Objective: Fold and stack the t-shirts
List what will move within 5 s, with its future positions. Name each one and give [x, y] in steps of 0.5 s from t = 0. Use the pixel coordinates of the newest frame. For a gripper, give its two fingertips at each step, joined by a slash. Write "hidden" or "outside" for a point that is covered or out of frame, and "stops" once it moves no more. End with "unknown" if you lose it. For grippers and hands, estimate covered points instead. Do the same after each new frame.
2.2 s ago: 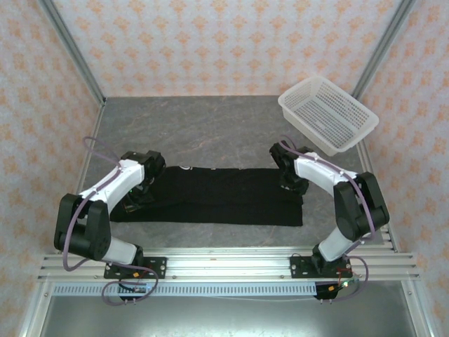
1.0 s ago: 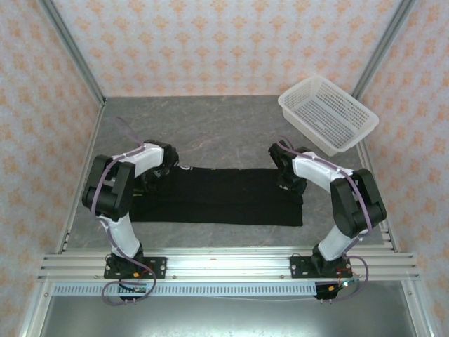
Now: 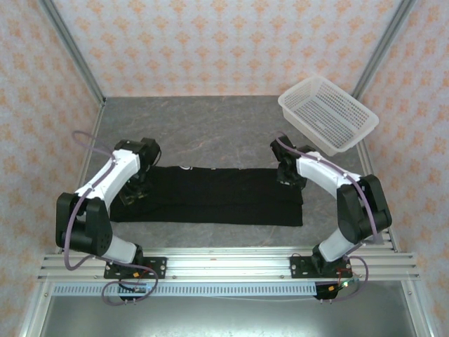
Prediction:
black floral t-shirt: [209, 195] [209, 195] [208, 195] [210, 191] [224, 176] [236, 165] [237, 167] [237, 168] [237, 169] [222, 171] [215, 171]
robot's left gripper: [128, 201]/[136, 197] [125, 209]/[131, 205] [115, 209]/[124, 201] [135, 216]/[143, 208] [155, 159]/[162, 153] [185, 125]/[191, 118] [200, 119]/[208, 110] [177, 115]/[187, 108] [214, 163]/[221, 157] [188, 166]/[195, 158] [187, 185]/[200, 179]
robot's right gripper: [289, 181]/[295, 182] [286, 179]/[292, 180] [287, 178]/[293, 179] [284, 177]/[290, 177] [297, 178]/[303, 180] [274, 205]/[280, 208] [258, 213]/[264, 218] [265, 192]/[273, 200] [262, 185]/[271, 188] [241, 189]/[250, 192] [251, 196]/[263, 203]

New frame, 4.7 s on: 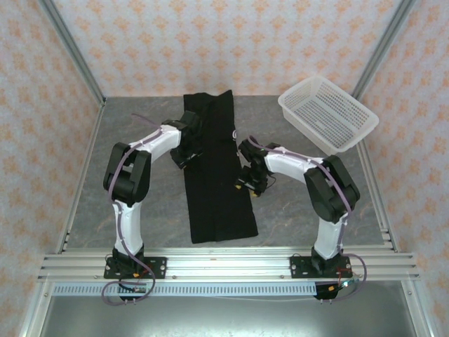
black floral t-shirt: [215, 171] [215, 171] [215, 171] [215, 172] [215, 172] [215, 172] [213, 170] [211, 165] [210, 158] [209, 151] [209, 147]
robot's left gripper: [184, 164]/[196, 156] [182, 234]/[197, 230] [194, 240]/[203, 236] [187, 241]/[199, 236] [193, 240]/[198, 239] [196, 239]/[196, 239] [188, 244]/[188, 244] [186, 236]/[186, 236] [185, 207]/[185, 207] [183, 176]/[183, 176] [185, 160]/[186, 160]
robot's right gripper: [240, 188]/[251, 193] [257, 211]/[269, 217] [254, 218]/[266, 223] [252, 220]/[264, 225] [249, 225]/[259, 229] [253, 233]/[256, 234] [249, 236]/[249, 236] [241, 229]/[241, 229] [238, 197]/[238, 197] [234, 166]/[234, 166] [234, 156]/[234, 156]

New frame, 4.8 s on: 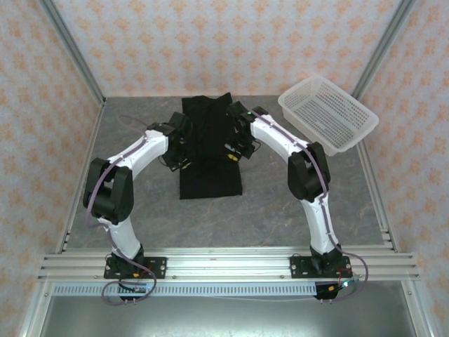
black floral t-shirt: [209, 148] [210, 146] [210, 145] [210, 145] [210, 145] [211, 144] [212, 144] [218, 166] [222, 179] [222, 179] [222, 176]
robot's left gripper: [185, 165]/[185, 164] [185, 158]/[185, 157] [171, 153]/[182, 146] [169, 190]/[178, 182] [181, 197]/[188, 189] [182, 195]/[186, 191] [187, 185]/[187, 185] [188, 209]/[188, 209] [187, 207]/[187, 207] [186, 184]/[187, 184] [190, 154]/[190, 154]
robot's right gripper: [233, 158]/[233, 158] [235, 154]/[235, 154] [236, 142]/[245, 149] [245, 163]/[255, 171] [237, 179]/[246, 187] [237, 183]/[243, 188] [241, 183]/[241, 183] [253, 208]/[253, 208] [261, 202]/[261, 202] [257, 180]/[257, 181] [249, 154]/[249, 154]

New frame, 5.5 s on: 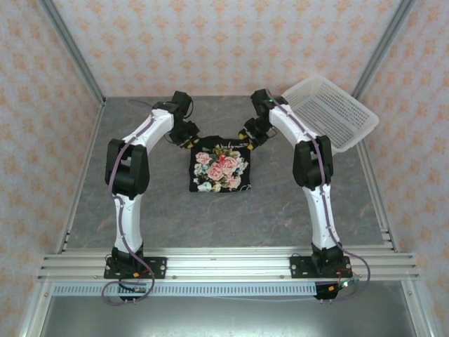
black floral t-shirt: [220, 165] [220, 164] [220, 164] [220, 164] [216, 160] [178, 137] [163, 120] [158, 117] [150, 117] [142, 117] [133, 117]
robot's left gripper: [191, 144]/[194, 142] [176, 146]/[189, 134] [218, 195]/[225, 180] [235, 196]/[238, 180] [236, 183]/[237, 181] [185, 158]/[185, 157] [176, 137]/[177, 135] [170, 135]/[170, 133] [156, 152]/[156, 151] [153, 143]/[153, 142] [142, 138]/[143, 137]
robot's right gripper: [242, 140]/[248, 147] [255, 136]/[264, 146] [261, 167]/[271, 178] [261, 168]/[270, 178] [264, 170]/[272, 180] stops

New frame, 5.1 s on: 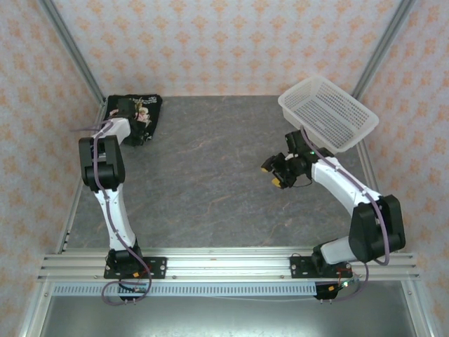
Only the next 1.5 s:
robot's left gripper: [140, 140]/[141, 136] [130, 144]/[141, 122] [112, 168]/[131, 147] [124, 168]/[149, 161]
robot's right gripper: [264, 170]/[273, 180] [266, 140]/[283, 158] [313, 129]/[337, 147] [314, 158]/[339, 167]

